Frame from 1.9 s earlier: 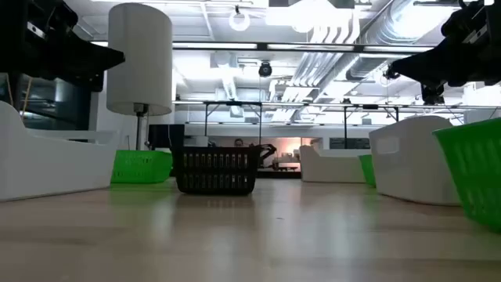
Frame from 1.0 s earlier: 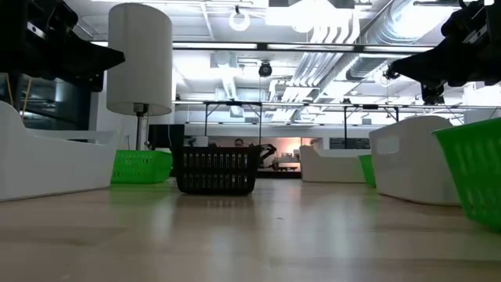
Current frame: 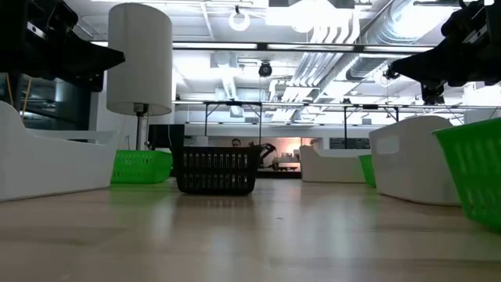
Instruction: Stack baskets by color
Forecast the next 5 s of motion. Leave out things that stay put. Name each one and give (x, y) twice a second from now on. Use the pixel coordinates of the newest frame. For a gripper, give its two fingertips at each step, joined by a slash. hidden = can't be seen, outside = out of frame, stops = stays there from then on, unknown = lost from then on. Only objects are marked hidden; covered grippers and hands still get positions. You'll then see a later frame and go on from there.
robot's left gripper: (126, 57)/(126, 57) (126, 57)/(126, 57) (126, 57)/(126, 57) (126, 57)/(126, 57) (126, 57)/(126, 57) outside (158, 9)/outside (173, 56)/(175, 51) (169, 124)/(166, 125) (176, 133)/(179, 133) (185, 67)/(187, 60)

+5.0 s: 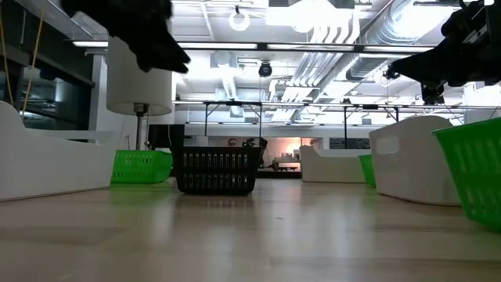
robot's left gripper: (185, 67)/(187, 60) (154, 24)/(148, 11) (132, 34)/(119, 19) (117, 48)/(115, 46) (120, 48)/(120, 48) (124, 49)/(124, 49) stops
robot's right gripper: (391, 68)/(391, 68) (391, 68)/(391, 68) (391, 50)/(391, 50) (391, 51)/(391, 51) (391, 56)/(391, 56) (394, 2)/(394, 2) outside/(376, 4) (390, 33)/(400, 46) (439, 115)/(457, 113) (432, 152)/(452, 149) (444, 170)/(460, 168)

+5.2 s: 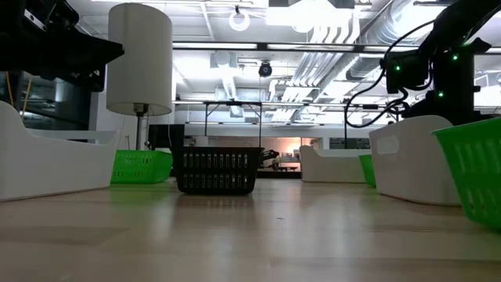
green plastic basket: (394, 172) (371, 131) (349, 91) (326, 49) (305, 18) (295, 11) (294, 12) (256, 46) (188, 88) (154, 109) (146, 122)
robot's left gripper: (125, 50)/(125, 50) (125, 50)/(125, 50) (125, 50)/(125, 50) (123, 30)/(123, 29) (126, 22)/(126, 22) (134, 18)/(134, 18) (132, 16)/(132, 16) outside outside outside outside
robot's right gripper: (446, 172)/(459, 171) (434, 155)/(435, 155) (405, 90)/(405, 90) (333, 63)/(333, 63) (308, 16)/(308, 16) (304, 16)/(304, 16) (304, 16)/(304, 16) (283, 45)/(283, 45) (218, 101)/(218, 101) (161, 117)/(161, 117) (171, 138)/(171, 138)

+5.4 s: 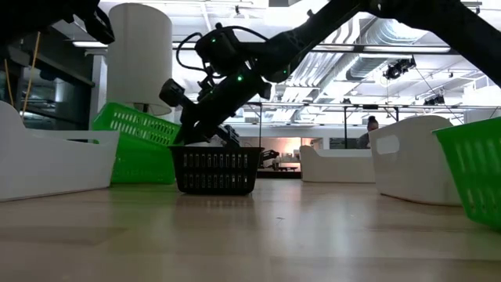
green plastic basket: (139, 132) (143, 135) (147, 139) (149, 141) (149, 142) (149, 142) (150, 141) (150, 139) (152, 139) (157, 143) (160, 150)
green plastic basket: (142, 167) (143, 167) (144, 167) (145, 168) (145, 168) (145, 168) (145, 168) (146, 168) (148, 168) (152, 168) (155, 168)
robot's right gripper: (174, 143)/(174, 143) (174, 141)/(174, 141) (178, 136)/(179, 137) (176, 135)/(185, 139) (185, 133)/(202, 138) (187, 142)/(204, 146) (192, 147)/(198, 148) (194, 146)/(194, 146) (198, 133)/(198, 133) (206, 140)/(206, 140) (206, 141)/(209, 142)

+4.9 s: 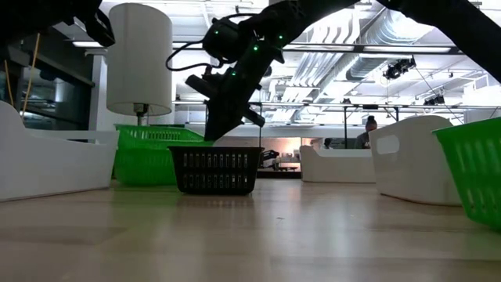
green plastic basket: (161, 146) (157, 163) stops
robot's left gripper: outside outside outside (132, 10)/(132, 10) (142, 25)/(142, 25) (144, 17)/(144, 17) stops
robot's right gripper: (206, 141)/(208, 141) (211, 116)/(222, 120) (252, 123)/(258, 122) (287, 49)/(290, 60) (309, 44)/(309, 56) (310, 40)/(309, 54) (317, 5)/(307, 27) outside/(413, 29) outside/(475, 98) outside/(476, 140) outside/(488, 170)

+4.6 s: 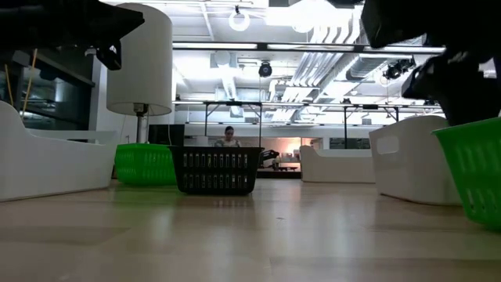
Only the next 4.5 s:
green plastic basket: (492, 174) (492, 174) (405, 108) (319, 43) (269, 66) (224, 86) (188, 109) (168, 107) (174, 123) (174, 137)
robot's left gripper: (144, 18)/(144, 18) (144, 18)/(144, 18) (143, 17)/(143, 17) (138, 6)/(138, 6) (138, 4)/(138, 4) outside outside stops
robot's right gripper: outside/(478, 154) outside/(493, 169) (455, 89)/(455, 90) outside (261, 49)/(261, 49) (213, 58)/(213, 58) (171, 86)/(171, 85) (152, 81)/(152, 81) (155, 98)/(155, 98) (161, 98)/(160, 94)

